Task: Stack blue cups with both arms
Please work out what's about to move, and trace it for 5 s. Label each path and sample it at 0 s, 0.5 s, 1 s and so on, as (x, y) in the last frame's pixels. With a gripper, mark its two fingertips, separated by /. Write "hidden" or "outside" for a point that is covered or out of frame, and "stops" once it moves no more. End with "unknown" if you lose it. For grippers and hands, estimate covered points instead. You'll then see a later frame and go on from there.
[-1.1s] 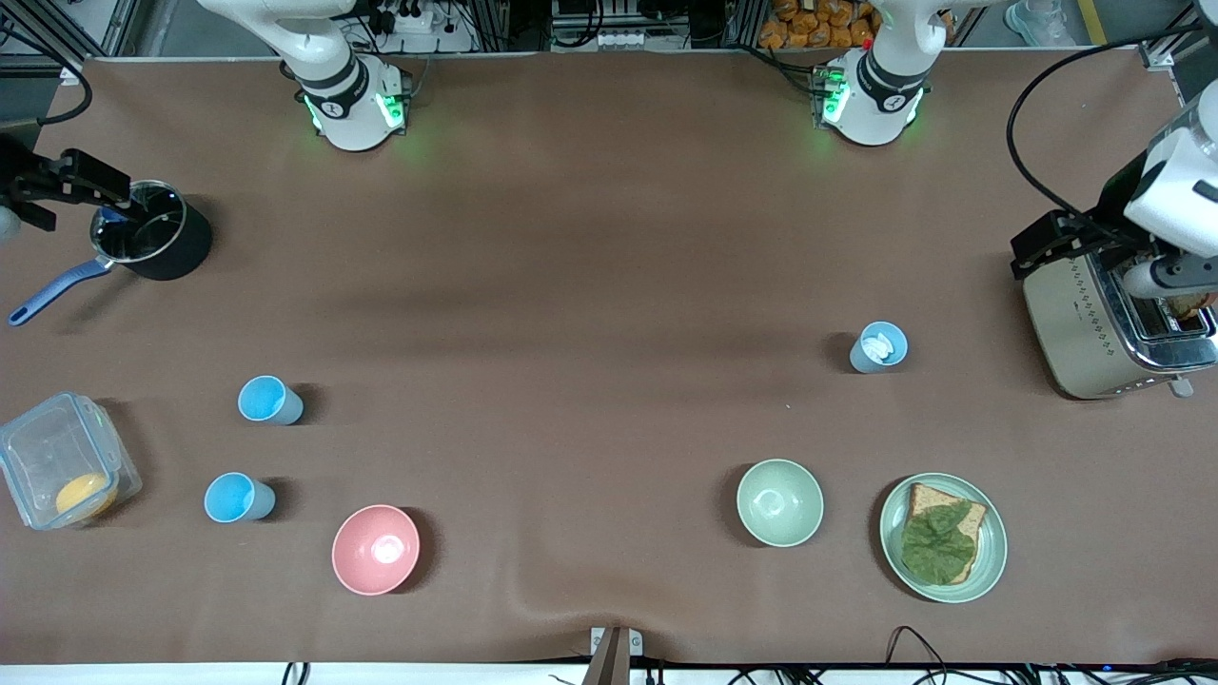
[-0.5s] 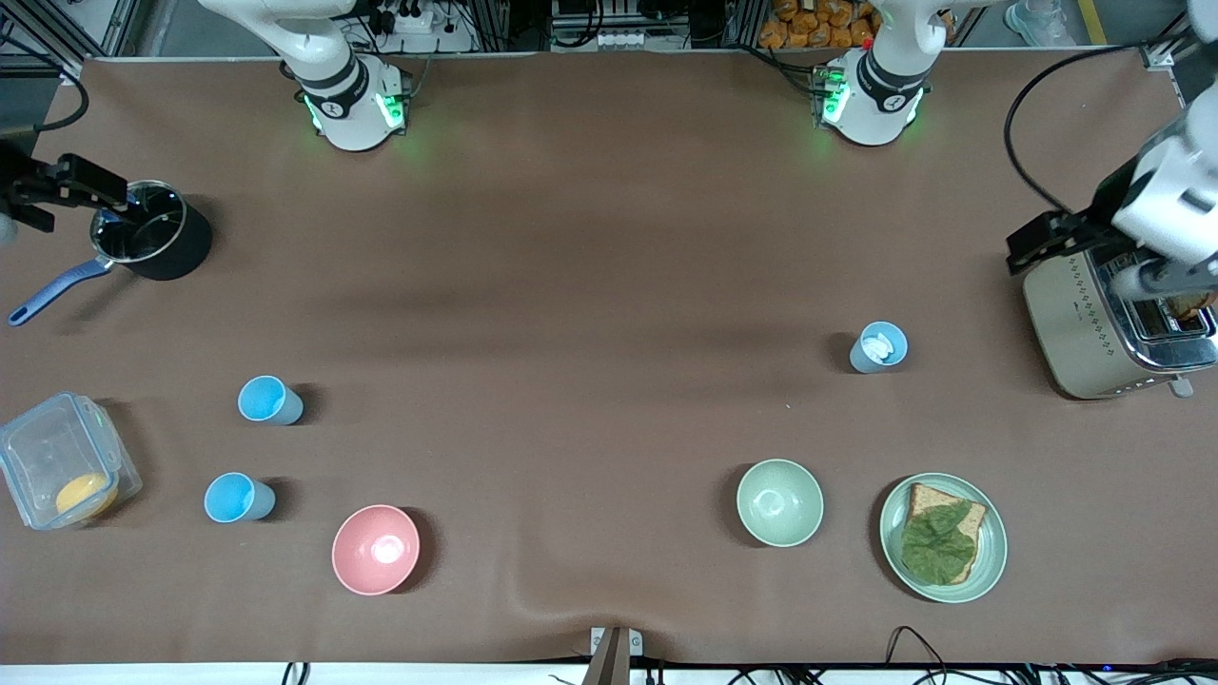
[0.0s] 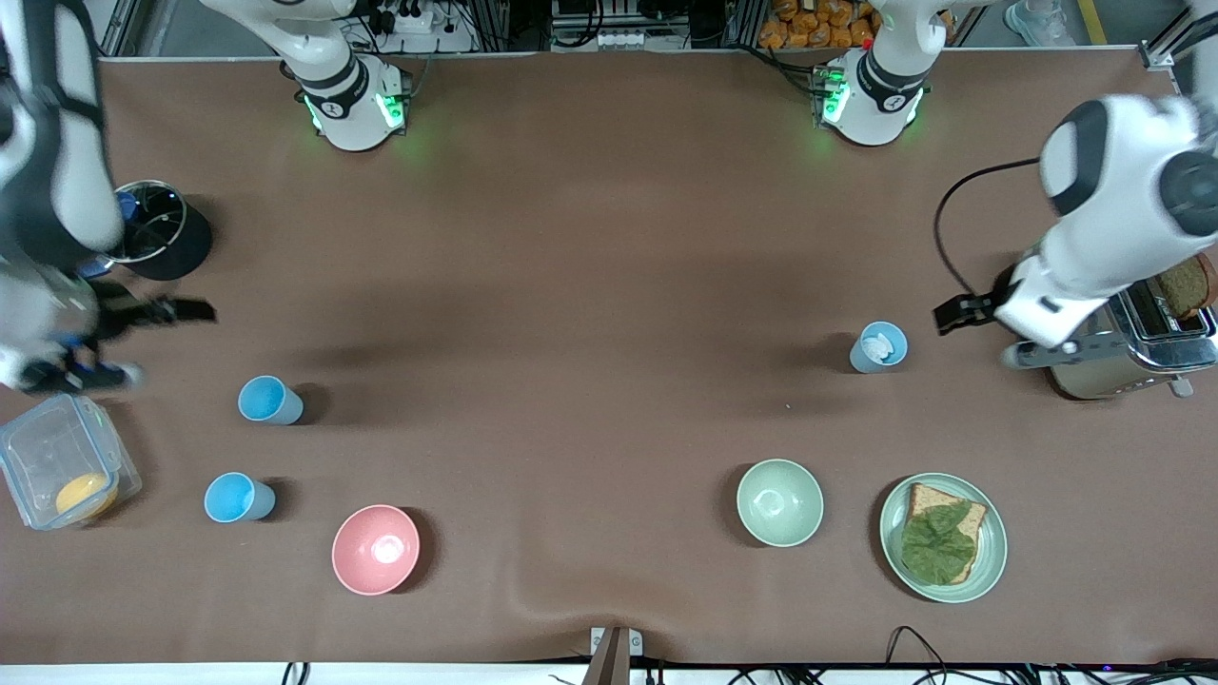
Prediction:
bright blue cup: (270, 400) (270, 400) (270, 400) (270, 400) (277, 385) (280, 382) (278, 382) (280, 370) (394, 340) (502, 274) (553, 276)
pale blue cup: (877, 346) (877, 346) (877, 346) (861, 350) (714, 322) (637, 301) hidden (601, 299) stops
robot's left gripper: (940, 331)/(1002, 324) (898, 343)/(943, 339) (886, 351)/(911, 349) (880, 352)/(882, 352) (736, 321)/(738, 321) (617, 287)/(619, 287) (608, 301)/(621, 300) (671, 298)/(733, 287) (860, 321)/(937, 306) (984, 293)/(1065, 284) (1028, 276)/(1108, 266)
robot's right gripper: (154, 320)/(214, 315) (205, 391)/(258, 381) (216, 407)/(264, 395) (250, 401)/(261, 398) (258, 391)/(260, 390) (259, 388)/(260, 387) (257, 389)/(259, 388) (256, 378)/(258, 377) (374, 349)/(376, 348) (488, 278)/(490, 277) (533, 281)/(535, 281)

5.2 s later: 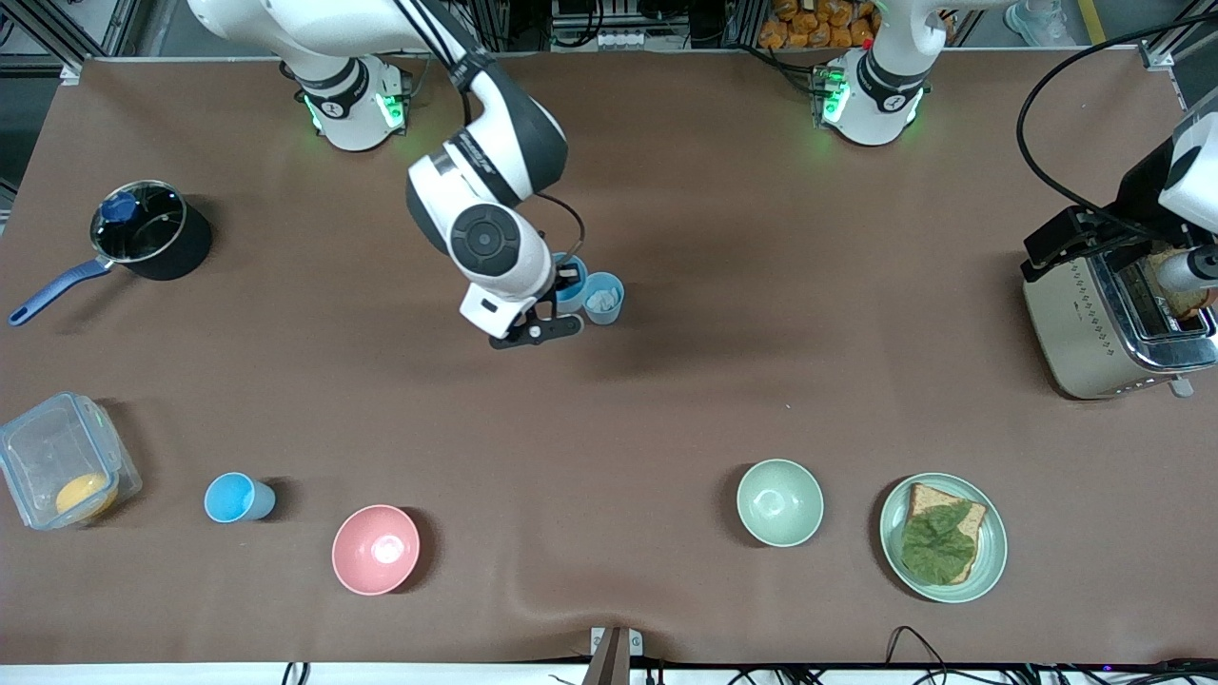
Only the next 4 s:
bright blue cup: (565, 280) (601, 282) stops
robot's right gripper: (543, 287)/(545, 287) (579, 285)/(581, 285) (572, 284)/(584, 283) (490, 303)/(544, 297) (249, 316)/(312, 306) (95, 232)/(171, 224) (64, 223)/(142, 216) stops

